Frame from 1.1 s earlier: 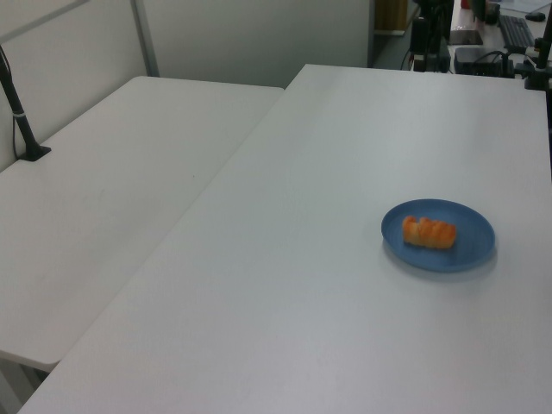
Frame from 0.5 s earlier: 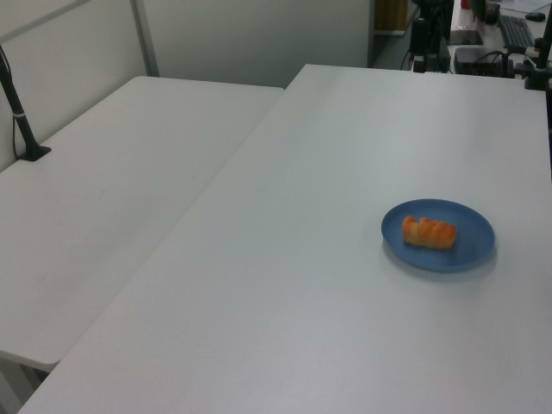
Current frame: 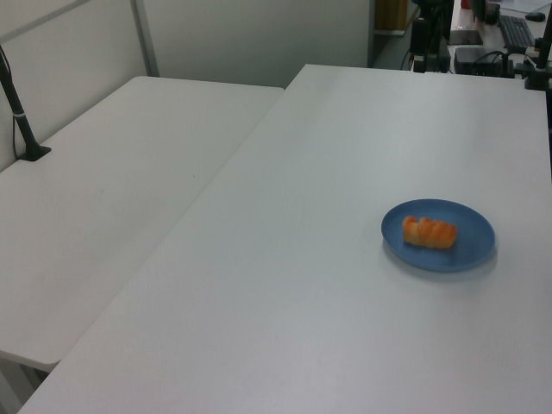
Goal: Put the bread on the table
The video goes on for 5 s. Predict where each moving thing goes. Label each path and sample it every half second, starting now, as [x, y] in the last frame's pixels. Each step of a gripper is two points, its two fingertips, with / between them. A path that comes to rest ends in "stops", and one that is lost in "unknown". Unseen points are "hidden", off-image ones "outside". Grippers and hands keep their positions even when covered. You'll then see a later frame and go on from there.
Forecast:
orange bread roll: [429, 233] [429, 233] [429, 233] [429, 233] [429, 233] [429, 233] [429, 232] [430, 226] [434, 204] [444, 161] [456, 131]
gripper: [432, 54]/[419, 73] [439, 52]/[429, 72] [444, 81]/[436, 101] [444, 140]/[436, 163] [449, 192]/[439, 217] [445, 211]/[436, 237] [445, 221]/[438, 244] [442, 228]/[439, 240] [448, 205]/[445, 217] [453, 159]/[450, 169] [468, 126]/[465, 135]

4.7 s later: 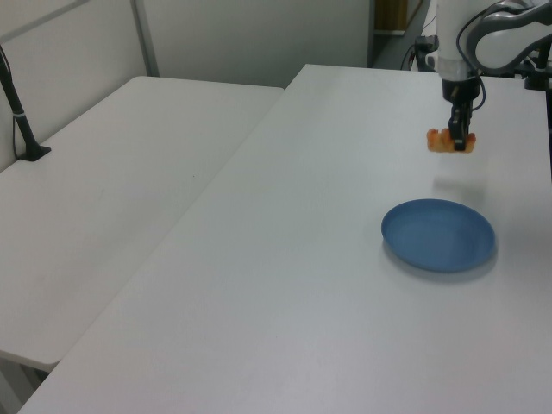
orange bread roll: [451, 141] [460, 122] [468, 107] [474, 112] stops
gripper: [462, 142]/[459, 151] [474, 114]/[470, 122] [480, 106]/[476, 113] [483, 110]/[480, 118] [488, 105]/[482, 119] [487, 101]/[480, 118] [479, 89]/[471, 106] [446, 78]/[437, 93] [429, 71]/[418, 87] [428, 65]/[418, 82] [438, 52]/[430, 68]

